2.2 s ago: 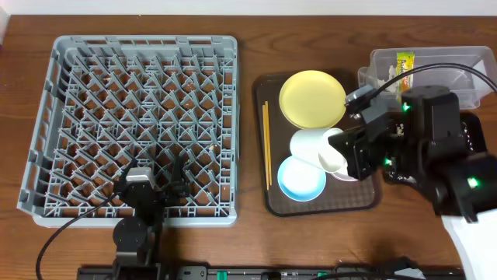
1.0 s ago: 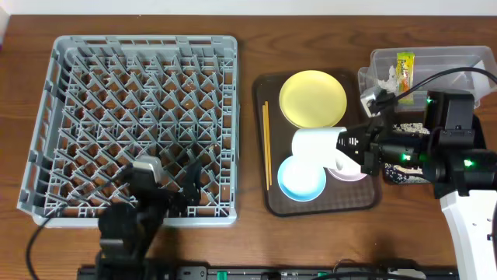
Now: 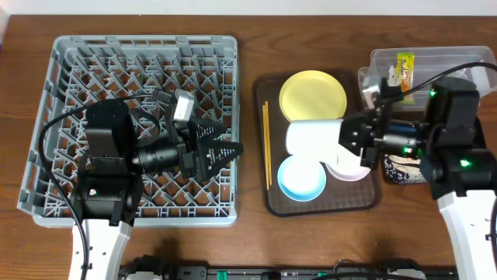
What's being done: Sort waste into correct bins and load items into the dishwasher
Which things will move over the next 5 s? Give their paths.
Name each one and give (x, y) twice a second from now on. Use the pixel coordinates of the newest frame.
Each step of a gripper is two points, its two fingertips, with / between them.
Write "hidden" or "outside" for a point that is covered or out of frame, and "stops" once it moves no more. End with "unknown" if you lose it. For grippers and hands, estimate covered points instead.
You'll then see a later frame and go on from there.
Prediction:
white cup: (314, 141) (283, 129) (256, 117) (252, 110) (257, 113) (260, 122) (252, 127) (242, 133) (234, 132) (230, 130) (231, 128)
robot's left gripper: (227, 125)/(242, 147) (234, 123)/(241, 149) (234, 121)/(241, 149) (232, 116)/(240, 145) (236, 117)/(242, 145) (232, 115)/(239, 142) (233, 115)/(239, 143) (237, 114)/(242, 142) (237, 116)/(242, 142) (237, 118)/(240, 135) (236, 117)/(240, 135)
robot's right gripper: (321, 128)/(321, 128) (280, 117)/(280, 117) (258, 105)/(258, 105) (253, 96)/(253, 96) (257, 103)/(257, 103) (255, 111)/(255, 111) (247, 117)/(247, 117) (238, 118)/(238, 118) (229, 119)/(229, 119) (228, 116)/(228, 116) (228, 115)/(228, 115)

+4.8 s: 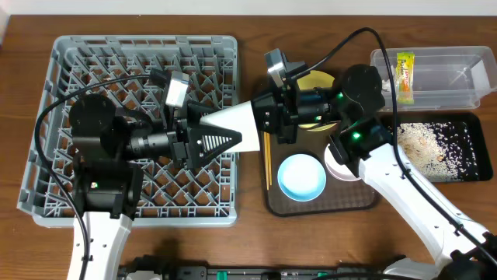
white cup: (230, 128) (232, 128) (233, 128) (233, 127) (219, 115) (181, 90) (164, 102) (176, 105) hidden hidden hidden
robot's left gripper: (237, 117)/(240, 135) (236, 115)/(240, 133) (238, 117)/(242, 135) (238, 117)/(242, 135) (235, 111)/(239, 131) (171, 85)/(182, 87) (148, 109)/(169, 102) (156, 103)/(184, 103) (177, 123)/(204, 127) (175, 139)/(202, 141) (170, 146)/(198, 147)
robot's right gripper: (228, 115)/(228, 115) (229, 117)/(228, 113) (227, 114)/(227, 111) (233, 118)/(231, 101) (257, 114)/(253, 97) (276, 107)/(271, 90) (286, 98)/(284, 83) (304, 104)/(323, 104) (328, 104)/(355, 101) (329, 107)/(357, 104) (326, 109)/(353, 105)

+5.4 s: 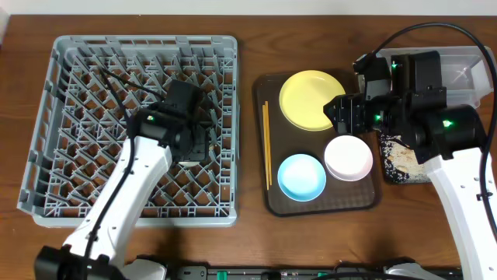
robot's left gripper: (173, 148)/(199, 150) (171, 149)/(202, 151) (170, 150)/(202, 152) (154, 137)/(192, 139) (157, 161)/(195, 170) (158, 163)/(196, 172) (175, 160)/(211, 173) (233, 145)/(263, 165) (247, 148)/(272, 168) (261, 141)/(285, 161) (264, 152)/(285, 170)
robot's right gripper: (326, 110)/(353, 105) (326, 110)/(353, 105) (326, 110)/(353, 105) (337, 127)/(365, 122) (332, 150)/(356, 148) (323, 147)/(342, 149) (332, 146)/(353, 149) (372, 152)/(397, 157) (379, 170)/(407, 174) (384, 190)/(416, 192) (378, 198)/(424, 199)

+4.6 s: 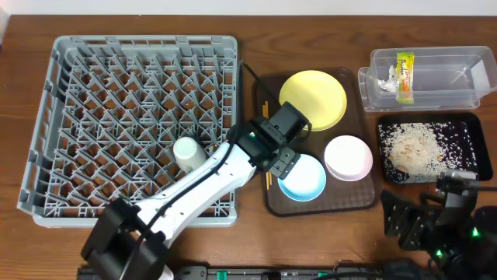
light blue bowl: (301, 177) (301, 177) (301, 177) (301, 177) (301, 177) (301, 177) (301, 177) (301, 177) (301, 177) (300, 177) (286, 159)
robot's left gripper: (261, 141)/(286, 161) (265, 152)/(285, 169) (273, 155)/(289, 168) (274, 155)/(290, 168) (274, 155)/(290, 168) (274, 156)/(290, 168) (276, 156)/(289, 167) (277, 157)/(290, 168) (279, 158)/(289, 167) (280, 165)/(284, 169) (283, 165)/(283, 165)
robot's right gripper: (384, 192)/(418, 195) (377, 199)/(423, 201) (385, 218)/(434, 217) (380, 222)/(427, 219) (393, 180)/(439, 190) (375, 189)/(424, 178) (370, 199)/(416, 184) (367, 213)/(411, 197) stops

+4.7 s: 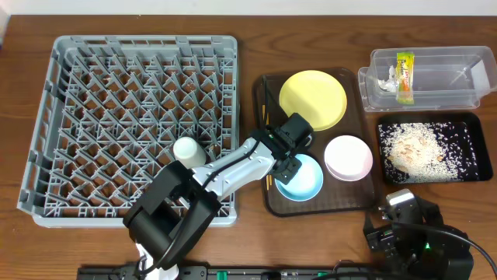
light blue bowl: (299, 177) (278, 147) (257, 116) (211, 72) (182, 67) (193, 66) (197, 71) (201, 73) (203, 77) (207, 81) (210, 89)
robot's left gripper: (282, 167)/(283, 167) (279, 157)/(280, 157) (249, 116)/(250, 116) (189, 74)/(190, 74) (165, 65)/(165, 65) (177, 62)/(177, 62) (182, 66)/(182, 66) (190, 67)/(191, 67) (188, 69)/(190, 70) (187, 68)/(198, 73) (201, 74)/(210, 82)

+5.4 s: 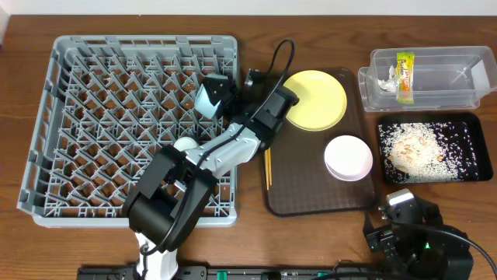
robot's left gripper: (205, 80)/(214, 91) (213, 80)/(223, 91) (214, 73)/(227, 82) (209, 54)/(231, 58) (242, 68)/(267, 78) (265, 89)/(289, 102) (286, 106)/(306, 121) (305, 126)/(322, 145) (309, 139)/(324, 157) (319, 149)/(332, 167) (318, 150)/(333, 166)

